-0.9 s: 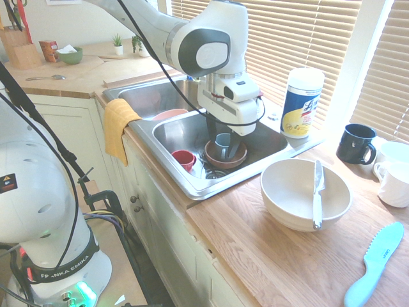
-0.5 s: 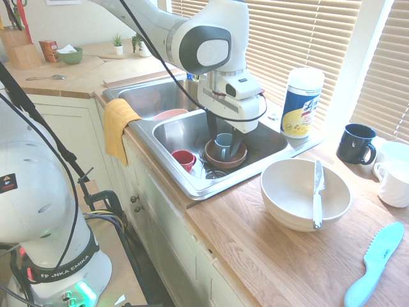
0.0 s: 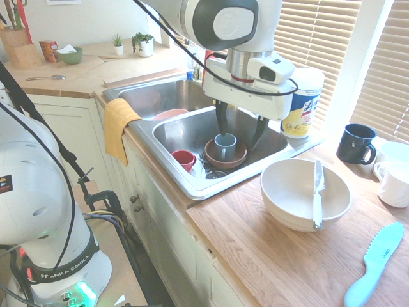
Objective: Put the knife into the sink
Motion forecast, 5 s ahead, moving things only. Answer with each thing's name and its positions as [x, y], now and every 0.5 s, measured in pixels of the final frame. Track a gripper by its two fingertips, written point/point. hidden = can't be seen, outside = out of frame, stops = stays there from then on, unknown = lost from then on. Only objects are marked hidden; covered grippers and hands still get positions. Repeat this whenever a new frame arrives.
silver table knife: [318, 194] [318, 194] [318, 194] [318, 194] [318, 194] [318, 194] [320, 193] [323, 190] [301, 147] [246, 118] [229, 131]
robot gripper: [223, 136]/[251, 150] [257, 154]/[296, 172] [292, 186]/[335, 205] [291, 190]/[332, 208] [290, 193]/[329, 211] [299, 200]/[326, 212] [309, 206]/[321, 212] [311, 206]/[319, 210] [289, 158]/[295, 161] [239, 123]/[243, 125] [216, 138]/[219, 140]

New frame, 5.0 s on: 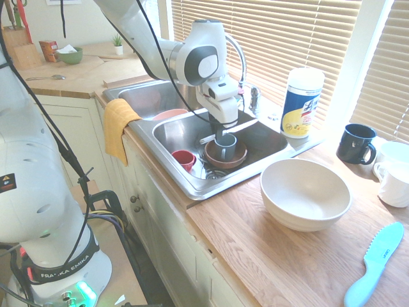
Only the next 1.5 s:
silver table knife: [229, 131] [235, 156] [236, 165] [235, 171]
robot gripper: [216, 138]/[219, 140] [223, 162]/[225, 165] [224, 170]/[226, 173] [222, 172]/[227, 177]

